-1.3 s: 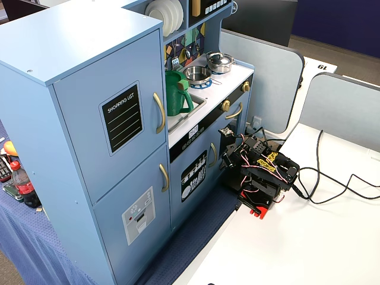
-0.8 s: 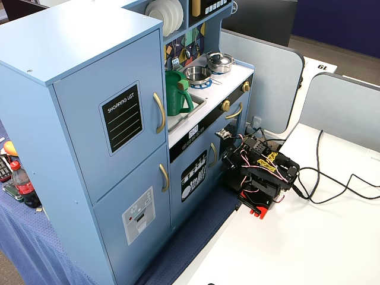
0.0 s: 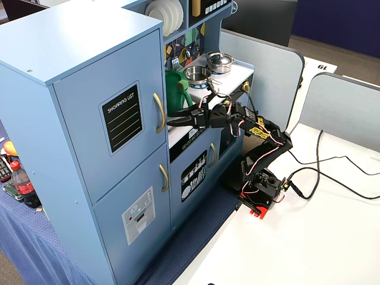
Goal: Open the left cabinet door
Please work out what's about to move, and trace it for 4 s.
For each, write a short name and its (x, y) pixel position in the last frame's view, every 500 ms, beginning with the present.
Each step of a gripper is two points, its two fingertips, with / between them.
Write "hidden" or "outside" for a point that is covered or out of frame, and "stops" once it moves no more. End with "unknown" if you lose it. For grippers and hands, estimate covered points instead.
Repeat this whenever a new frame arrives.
blue cabinet door with shopping list: (118, 113) (119, 113) (129, 121) (128, 120) (130, 122) (141, 135) stops
black robot gripper: (167, 123)/(169, 116) (158, 131)/(157, 122) (187, 140)/(182, 129) (177, 131)/(175, 122) (174, 128)/(174, 121) (194, 148)/(191, 140) (204, 162)/(201, 155) (216, 166)/(214, 162) (222, 167)/(221, 164)

